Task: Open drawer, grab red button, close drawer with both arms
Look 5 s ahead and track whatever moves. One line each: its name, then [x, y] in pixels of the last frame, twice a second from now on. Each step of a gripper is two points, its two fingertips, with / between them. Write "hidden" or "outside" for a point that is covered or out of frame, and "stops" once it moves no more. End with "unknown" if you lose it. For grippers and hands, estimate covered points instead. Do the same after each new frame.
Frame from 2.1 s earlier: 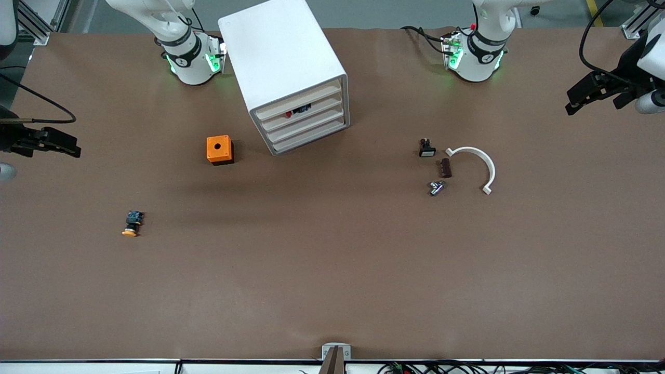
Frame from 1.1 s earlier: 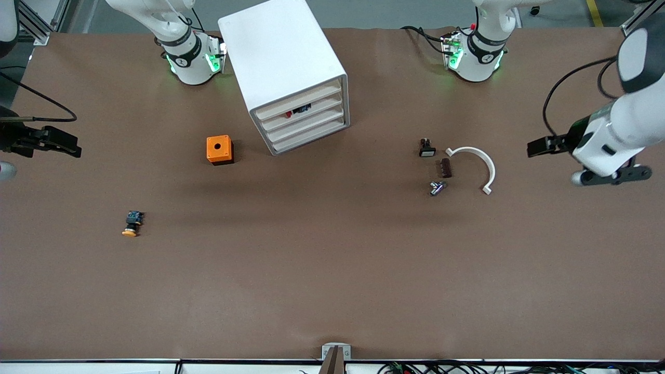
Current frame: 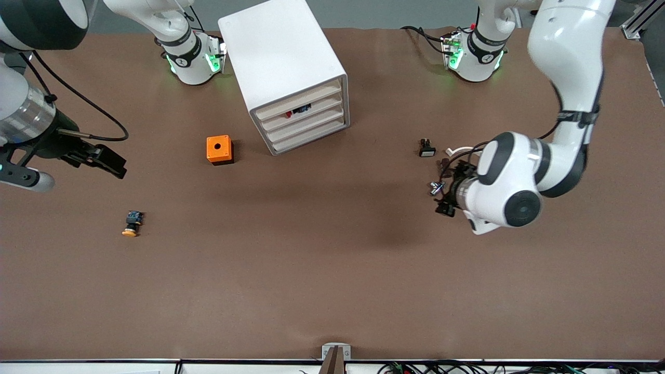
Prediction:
white drawer: [284, 84] [284, 84] [284, 84] [284, 84] [284, 84] [288, 90] [305, 117] [321, 144] stops
red push button: [298, 110] [298, 110] [298, 110] [298, 110] [298, 110] [303, 116] [322, 143] [341, 170] [336, 175] stops
robot's left gripper: [436, 199]/[448, 171] [375, 181]/[379, 154] [335, 150]/[333, 127] [321, 126]/[316, 110] [320, 113]/[315, 100] [321, 115]/[320, 112] [344, 152]/[343, 149] [360, 168]/[359, 165] [371, 185]/[370, 173] [381, 202]/[380, 177] [400, 218]/[404, 188]
robot's right gripper: [82, 164]/[123, 174] [133, 158]/[171, 171] [160, 155]/[196, 169] [160, 156]/[196, 170] [151, 158]/[187, 173] [193, 142]/[226, 161] [254, 130]/[278, 155] [297, 138]/[318, 162] [315, 149]/[333, 173] [323, 155]/[338, 181] [327, 159]/[341, 185]

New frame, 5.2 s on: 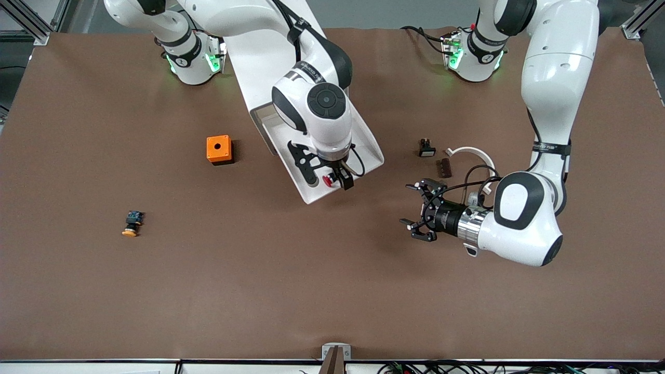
white drawer: [319, 146] [319, 146] [319, 146] [319, 146] [319, 146] [319, 146] [314, 139] [304, 122] [292, 100] [285, 86] [284, 84]
red push button: [336, 175] [336, 175] [336, 174] [335, 172] [318, 168] [249, 173] [179, 210] [148, 233] [149, 237] [154, 232] [161, 230]
robot's left gripper: [401, 218]/[407, 187] [415, 215]/[429, 185] [409, 204]/[432, 182] [386, 209]/[409, 190] [367, 213]/[389, 195] [345, 203]/[367, 187] [334, 193]/[358, 181] [312, 171]/[338, 160] [301, 157]/[326, 146] [288, 135]/[313, 125] [291, 141]/[315, 130]
robot's right gripper: [329, 158]/[344, 183] [333, 154]/[349, 178] [332, 156]/[348, 179] [336, 164]/[343, 174] [327, 155]/[334, 166] [256, 158]/[267, 169] [169, 195]/[184, 201] [143, 228]/[157, 230] [150, 226]/[163, 227] [148, 227]/[160, 228] [156, 224]/[168, 225]

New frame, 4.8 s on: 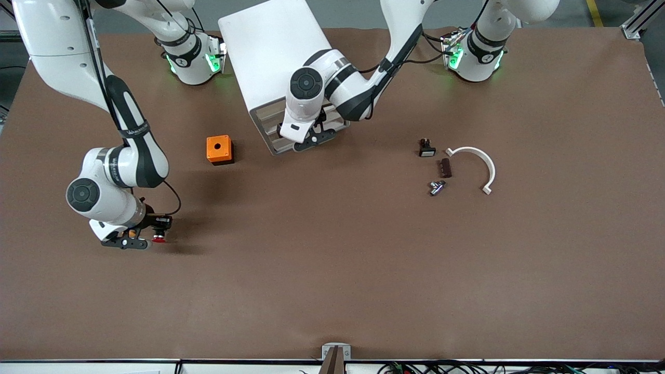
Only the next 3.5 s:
robot's left gripper: [288, 134]/[312, 124] [315, 176]/[339, 162] [399, 216]/[425, 196] [474, 206]/[505, 185] [541, 166]/[580, 149] [589, 136]/[633, 129] [575, 117]/[619, 115] [555, 114]/[600, 114]
robot's right gripper: [155, 225]/[167, 226] [157, 224]/[168, 224] [151, 223]/[173, 225] [136, 214]/[167, 215] [94, 194]/[132, 195] [51, 175]/[94, 176] [23, 151]/[69, 153] [22, 151]/[69, 149]

